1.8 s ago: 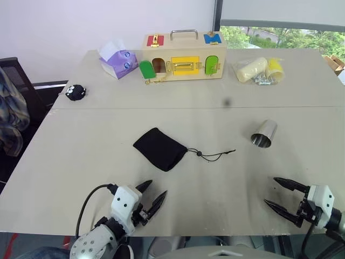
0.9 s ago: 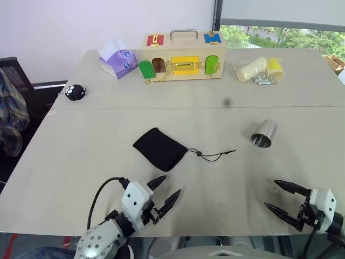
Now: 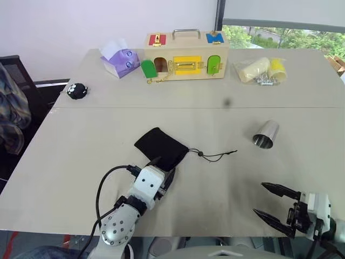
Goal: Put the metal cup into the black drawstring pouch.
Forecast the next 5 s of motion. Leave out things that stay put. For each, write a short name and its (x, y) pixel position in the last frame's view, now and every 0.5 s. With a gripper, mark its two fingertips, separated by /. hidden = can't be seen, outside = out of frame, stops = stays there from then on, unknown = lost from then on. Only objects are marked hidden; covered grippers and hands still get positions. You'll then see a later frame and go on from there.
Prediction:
black drawstring pouch: (161, 149) (161, 147) (162, 141) (165, 134) (170, 131) (178, 131) (182, 130) (176, 133) (170, 132) (167, 127) (167, 126)
metal cup: (265, 134) (265, 134) (265, 134) (265, 134) (263, 133) (230, 131) (204, 134) (202, 145) (214, 148) (226, 147) (227, 152)
left gripper: (161, 156)/(176, 167) (162, 162)/(167, 165) (164, 155)/(168, 156) (168, 144)/(170, 145) (172, 141)/(174, 143) (178, 140)/(180, 142) (184, 138)/(186, 140) (187, 139)/(189, 141) (181, 141)/(184, 142) (171, 137)/(177, 141) (166, 126)/(182, 139)
right gripper: (253, 209)/(261, 183) (255, 210)/(264, 185) (259, 196)/(270, 174) (262, 151)/(282, 145) (265, 139)/(274, 137) (237, 138)/(240, 134) (214, 139)/(217, 135) (211, 149)/(214, 145) (223, 150)/(227, 146) (235, 150)/(238, 146) (238, 154)/(241, 150)

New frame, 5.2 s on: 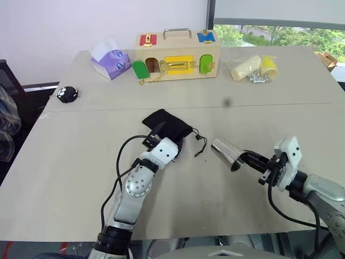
black drawstring pouch: (167, 125) (163, 122) (171, 116) (169, 108) (168, 100) (169, 106) (172, 108) (176, 110) (182, 104) (192, 109) (189, 114)
metal cup: (228, 154) (228, 155) (201, 138) (192, 127) (186, 127) (189, 122) (189, 126) (189, 129) (192, 118) (198, 115) (189, 116)
left gripper: (164, 122)/(183, 138) (166, 129)/(169, 131) (172, 117)/(175, 118) (174, 111)/(176, 114) (179, 108)/(181, 111) (179, 108)/(181, 110) (180, 107)/(182, 110) (180, 106)/(182, 109) (193, 114)/(194, 117) (194, 116)/(196, 118) (176, 106)/(178, 108)
right gripper: (239, 156)/(243, 152) (239, 158)/(243, 153) (211, 141)/(215, 137) (200, 132)/(203, 128) (192, 131)/(194, 127) (192, 127)/(195, 123) (194, 132)/(197, 128) (196, 137)/(199, 134) (197, 122)/(200, 119) (203, 120)/(208, 114) (197, 126)/(209, 116)

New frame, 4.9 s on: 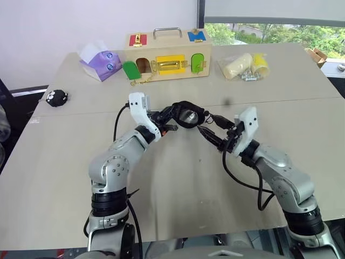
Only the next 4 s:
black drawstring pouch: (189, 114) (189, 115) (190, 116) (192, 115) (194, 114) (196, 113) (198, 115) (199, 120) (181, 131)
left gripper: (176, 106)/(178, 108) (176, 105)/(178, 108) (176, 105)/(178, 107) (180, 105)/(182, 108) (191, 97)/(196, 106) (202, 89)/(211, 105) (203, 96)/(208, 101) (201, 108)/(206, 113) (159, 132)/(169, 140)
right gripper: (197, 126)/(210, 114) (198, 128)/(206, 121) (200, 131)/(203, 128) (230, 107)/(232, 105) (217, 88)/(219, 85) (203, 68)/(205, 65) (239, 13)/(242, 12) (230, 29)/(233, 27) (228, 107)/(243, 96)

